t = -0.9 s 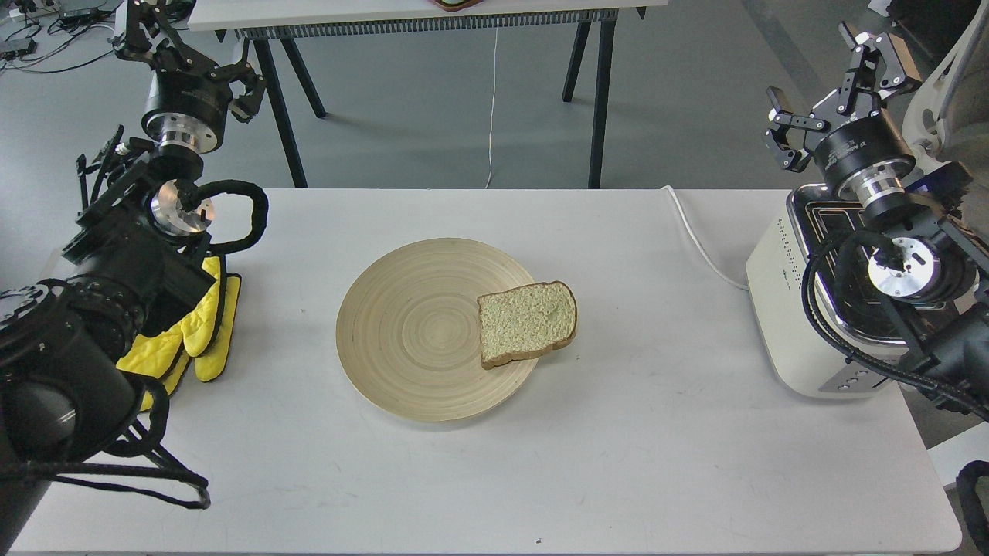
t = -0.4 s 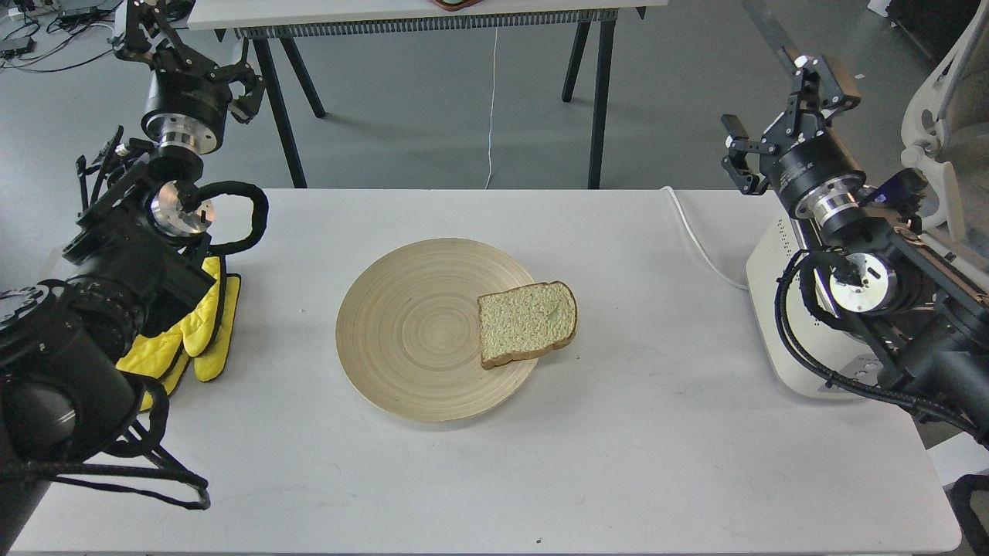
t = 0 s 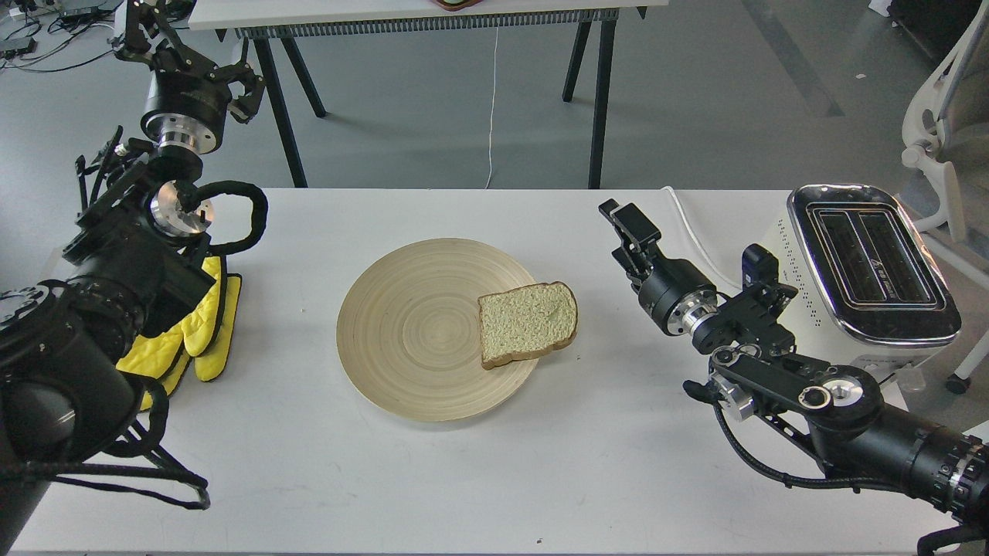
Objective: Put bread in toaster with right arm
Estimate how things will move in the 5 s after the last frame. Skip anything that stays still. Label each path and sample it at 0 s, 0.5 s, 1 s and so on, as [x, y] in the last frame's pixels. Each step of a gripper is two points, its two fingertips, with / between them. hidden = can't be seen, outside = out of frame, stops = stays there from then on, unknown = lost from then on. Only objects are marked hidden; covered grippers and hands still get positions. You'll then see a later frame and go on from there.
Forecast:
slice of bread: [527, 323] [512, 326] [512, 326] [498, 329] [514, 306] [674, 231] [866, 223] [919, 226] [898, 240] [867, 251] [852, 252]
robot's right gripper: [603, 209]/[614, 247] [546, 281]/[563, 305] [551, 290]/[564, 307] [544, 308]/[548, 313] [536, 303]/[536, 303] [704, 194]/[704, 194] [950, 173]/[950, 173] [987, 182]/[987, 182] [946, 197]/[959, 201] [897, 143]/[946, 170] [908, 9]/[865, 87]

